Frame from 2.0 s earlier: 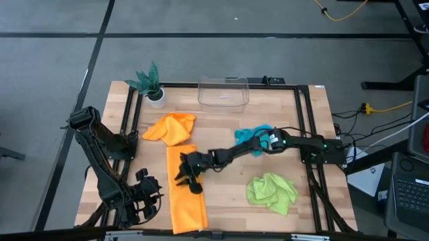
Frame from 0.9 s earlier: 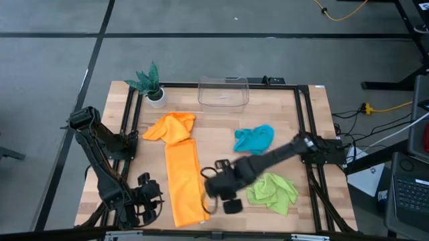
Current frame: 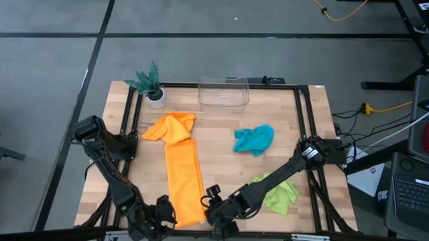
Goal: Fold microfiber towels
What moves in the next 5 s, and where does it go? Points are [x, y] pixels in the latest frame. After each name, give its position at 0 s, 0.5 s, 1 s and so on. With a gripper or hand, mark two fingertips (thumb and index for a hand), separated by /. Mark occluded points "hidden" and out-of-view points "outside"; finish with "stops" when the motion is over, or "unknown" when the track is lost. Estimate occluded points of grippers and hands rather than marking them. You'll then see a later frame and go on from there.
orange microfiber towel: [186, 183] [186, 183] [186, 183] [186, 183] [186, 183] [186, 183] [185, 184] [184, 185] [186, 199] [184, 192] [184, 190]
robot's left gripper: [177, 224]/[176, 232] [190, 219]/[186, 230] [185, 226]/[181, 236] [183, 224]/[178, 234] [182, 220]/[178, 229] [182, 217]/[178, 226] [181, 218]/[180, 221] [184, 225]/[184, 225] [188, 240]/[188, 240] [178, 208]/[178, 208] [173, 188]/[173, 188]
robot's right gripper: [211, 218]/[208, 212] [209, 216]/[205, 205] [210, 221]/[203, 208] [210, 222]/[202, 211] [209, 222]/[201, 211] [208, 219]/[202, 210] [204, 216]/[203, 213] [204, 213]/[204, 212] [208, 222]/[208, 222] [197, 193]/[197, 193] [189, 173]/[188, 173]

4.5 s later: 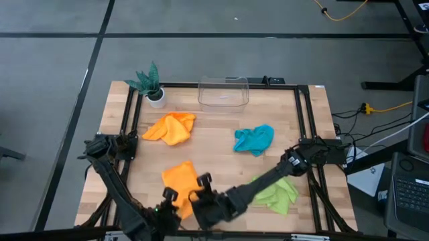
robot's left gripper: [178, 208]/[178, 208] [173, 188]/[173, 188] [168, 181]/[168, 181] [168, 175]/[167, 180] [160, 170]/[160, 176] [164, 174]/[167, 181] [178, 198]/[179, 205] [181, 195]/[181, 202] [178, 202]/[178, 209] [179, 211]/[177, 219] [180, 209]/[179, 217]
robot's right gripper: [197, 193]/[197, 193] [189, 173]/[188, 173] [186, 172]/[186, 170] [185, 174]/[184, 167] [202, 169]/[202, 160] [225, 172]/[224, 163] [228, 183]/[225, 173] [239, 173]/[237, 163] [220, 189]/[218, 179] [204, 203]/[200, 193] [202, 202]/[198, 192]

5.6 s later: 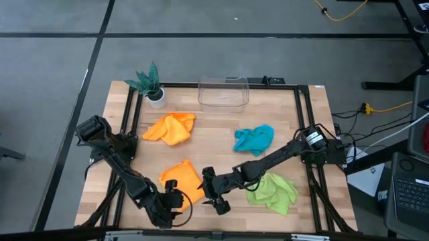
orange microfiber towel: [183, 185] [183, 185] [183, 185] [182, 185] [182, 186] [192, 199] [194, 204] [193, 204] [193, 203] stops
robot's left gripper: [183, 202]/[182, 213] [183, 203]/[181, 216] [183, 202]/[181, 214] [182, 201]/[181, 213] [182, 203]/[182, 208] [186, 221]/[186, 221] [188, 226]/[188, 226] [187, 212]/[187, 212] [185, 205]/[185, 205] [183, 194]/[183, 200] [183, 188]/[183, 196]
robot's right gripper: [203, 204]/[198, 190] [203, 204]/[199, 190] [202, 205]/[197, 192] [203, 203]/[199, 190] [202, 199]/[201, 195] [209, 214]/[209, 214] [212, 220]/[211, 220] [206, 200]/[206, 200] [205, 197]/[205, 196] [201, 194]/[202, 188] [197, 188]/[198, 179]

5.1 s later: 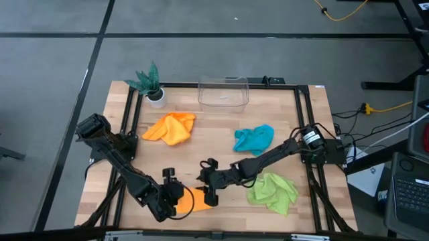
orange microfiber towel: [192, 200] [192, 199] [193, 198] [196, 197] [197, 195] [199, 193] [201, 189] [203, 186] stops
robot's left gripper: [183, 187]/[183, 195] [173, 178]/[174, 186] [173, 179]/[175, 187] [172, 182]/[174, 190] [189, 218]/[188, 227] [182, 205]/[182, 213] [183, 181]/[183, 188] [192, 165]/[192, 171] [180, 176]/[182, 183] [205, 179]/[207, 186] [205, 179]/[206, 186]
robot's right gripper: [196, 189]/[196, 180] [186, 209]/[186, 200] [180, 206]/[181, 197] [189, 200]/[188, 191] [197, 194]/[198, 185] [201, 195]/[202, 187] [207, 199]/[207, 191] [211, 200]/[213, 192] [214, 191]/[216, 183] [221, 190]/[223, 181] [232, 189]/[235, 181]

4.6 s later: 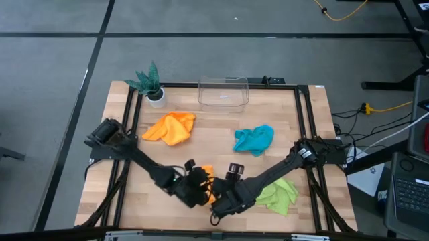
orange microfiber towel: [205, 185] [202, 187] [193, 194] [191, 195] [190, 195] [190, 195] [190, 195] [189, 194] stops
robot's left gripper: [210, 175]/[212, 182] [202, 181]/[203, 188] [197, 188]/[195, 196] [180, 189]/[180, 197] [173, 194]/[173, 202] [169, 186]/[171, 192] [172, 185]/[175, 191] stops
robot's right gripper: [225, 188]/[227, 179] [231, 189]/[234, 181] [227, 189]/[229, 180] [219, 195]/[216, 187] [211, 203]/[206, 194] [205, 208]/[197, 196] [202, 202]/[192, 196] [198, 198]/[188, 191] [195, 199]/[186, 191] [190, 197]/[181, 189] [189, 198]/[184, 191]

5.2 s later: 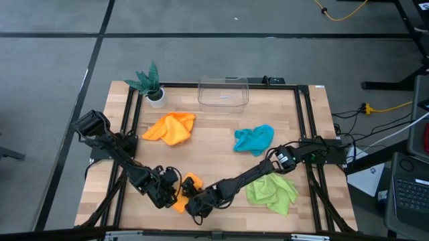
orange microfiber towel: [187, 193] [203, 176] [218, 150] [227, 104] [226, 91] [223, 94] [222, 97] [221, 100] stops
human hand: outside outside outside outside [238, 240]/[240, 231] [237, 238]/[235, 226] [237, 237]/[237, 223] [237, 239]/[236, 224] outside outside outside
robot's left gripper: [173, 185]/[176, 191] [173, 185]/[176, 191] [172, 187]/[174, 193] [173, 184]/[175, 190] [175, 180]/[178, 186] stops
robot's right gripper: [188, 197]/[185, 193] [192, 192]/[192, 191] [216, 150]/[216, 149] [223, 101]/[223, 100] [219, 91]/[219, 90] [218, 93]/[217, 92] [218, 96]/[218, 91] [219, 99]/[219, 90] [241, 110]/[243, 101] [227, 137]/[230, 128] [192, 146]/[195, 139]

